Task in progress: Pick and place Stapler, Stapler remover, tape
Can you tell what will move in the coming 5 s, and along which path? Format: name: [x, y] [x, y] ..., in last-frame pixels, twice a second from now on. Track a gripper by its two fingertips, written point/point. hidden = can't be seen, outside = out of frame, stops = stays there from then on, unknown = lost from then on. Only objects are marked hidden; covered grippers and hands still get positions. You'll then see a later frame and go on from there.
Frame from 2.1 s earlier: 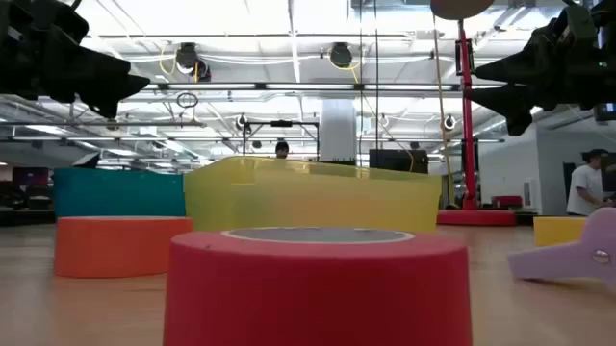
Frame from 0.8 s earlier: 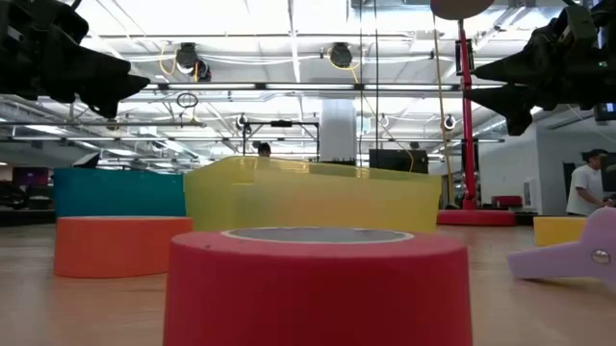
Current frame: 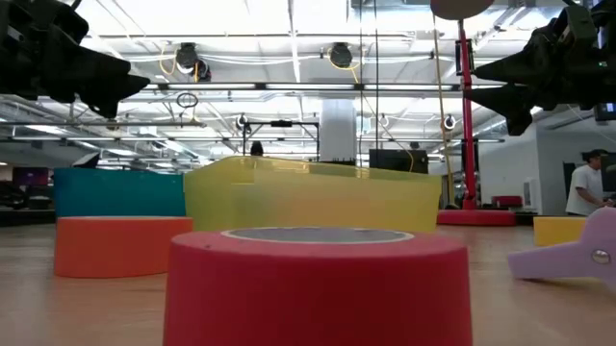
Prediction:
robot's left gripper: [148, 82]/[131, 68] [148, 82]/[131, 68] [149, 83]/[134, 69] [149, 50]/[134, 32] [150, 55]/[134, 38] [150, 57]/[134, 39] [150, 69]/[135, 52] [149, 48]/[133, 26] [147, 34]/[130, 4] stops
robot's right gripper: [471, 84]/[464, 103] [471, 83]/[464, 102] [470, 76]/[464, 100] [473, 52]/[464, 78] outside [468, 15]/[455, 45] [595, 45]/[594, 80] [595, 65]/[601, 93] [570, 74]/[571, 100] [564, 80]/[566, 106] [562, 140]/[569, 161]

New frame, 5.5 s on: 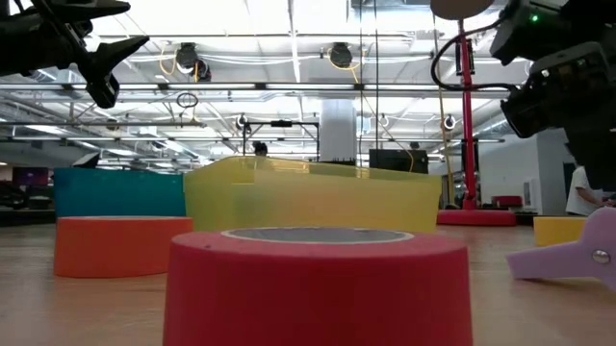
yellow tape roll: [572, 232] [572, 232] [572, 232] [572, 232] [572, 232] [572, 232] [577, 232] [578, 232] [580, 215] [436, 102] [321, 29]
robot's left gripper: [147, 37]/[130, 6] [147, 38]/[131, 8] [147, 42]/[132, 12] [148, 50]/[134, 20] [148, 51]/[134, 22] [148, 51]/[134, 21] [149, 54]/[134, 24] [149, 56]/[135, 27] [148, 49]/[134, 18] [153, 47]/[142, 16] [179, 22]/outside
robot's right gripper: [581, 166]/[597, 184] [520, 106]/[529, 139] [557, 122]/[563, 155] [582, 163]/[587, 179] [572, 203]/[580, 208] [582, 237]/[588, 236] [590, 249]/[591, 248] [587, 249]/[591, 249] [583, 230]/[585, 231] [388, 46]/[389, 52] [307, 51]/[308, 56]

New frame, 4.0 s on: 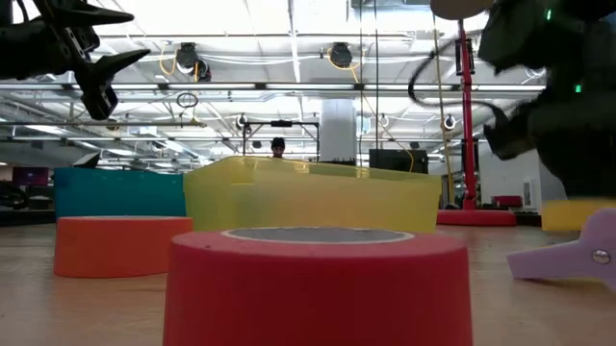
yellow tape roll: [580, 215] [436, 102] [321, 29] [276, 23] [271, 28] [272, 31] [269, 22] [268, 23] [247, 44] [207, 84] hidden
robot's left gripper: [148, 49]/[134, 18] [153, 47]/[142, 16] [179, 22]/outside [239, 3]/outside [264, 15]/outside [263, 21]/outside [266, 26]/[270, 0] [273, 18]/outside [266, 20]/[266, 15] [196, 106]/[198, 104] [130, 210]/[132, 210]
robot's right gripper: [583, 230]/[585, 231] [388, 46]/[389, 52] [307, 51]/[308, 56] [265, 36]/[266, 41] [265, 44]/[266, 48] [264, 37]/[265, 42] [263, 32]/[263, 37] [263, 39]/[264, 44] [265, 32]/[266, 48] [274, 41]/[275, 58] [272, 45]/[273, 60]

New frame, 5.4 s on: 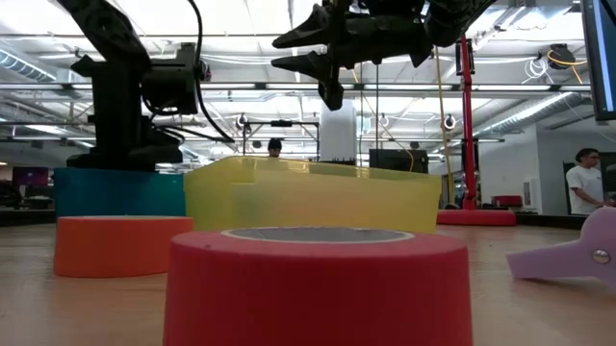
robot's left gripper: [120, 222]/[126, 222] [129, 214]/[140, 214] [146, 161]/[157, 157] [183, 79]/[187, 62] [182, 32]/[181, 9] [167, 47]/[163, 23] [186, 48]/[187, 17] outside [138, 121]/[139, 120] [148, 136]/[150, 133] [117, 166]/[147, 138]
robot's right gripper: [272, 46]/[273, 61] [272, 46]/[273, 61] [273, 49]/[274, 64] [281, 58]/[281, 73] [325, 54]/[326, 65] [402, 39]/[404, 48] [461, 53]/[461, 61] [494, 51]/[492, 61] [495, 60]/[493, 69] stops

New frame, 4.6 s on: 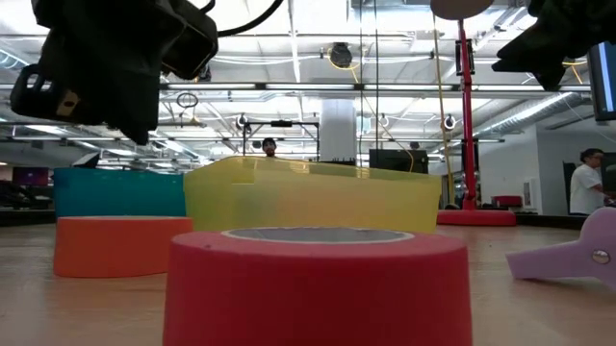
orange tape roll: [123, 247] [123, 247] [123, 247] [123, 247] [96, 216] [69, 185] [182, 100] [233, 97] [208, 168] hidden hidden
robot's left gripper: [141, 143]/[147, 136] [123, 169]/[157, 138] [126, 174]/[161, 145] [106, 241]/[143, 222] [90, 264]/[120, 252] [65, 209]/[71, 205] [233, 22]/[236, 16] [220, 129]/[224, 128] [175, 192]/[177, 193] [170, 197]/[172, 198] [163, 201]/[166, 202]

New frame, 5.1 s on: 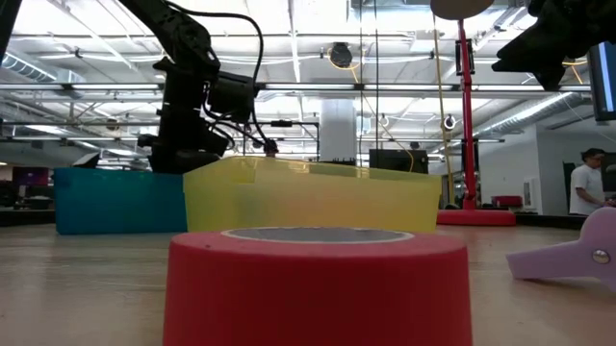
robot's left gripper: [163, 200]/[166, 203] [168, 202]/[172, 204] [168, 202]/[172, 205] [163, 202]/[167, 204] [155, 198]/[166, 205] [179, 149]/[192, 149] [233, 85]/[250, 58] outside outside [203, 74]/outside [249, 56]/outside

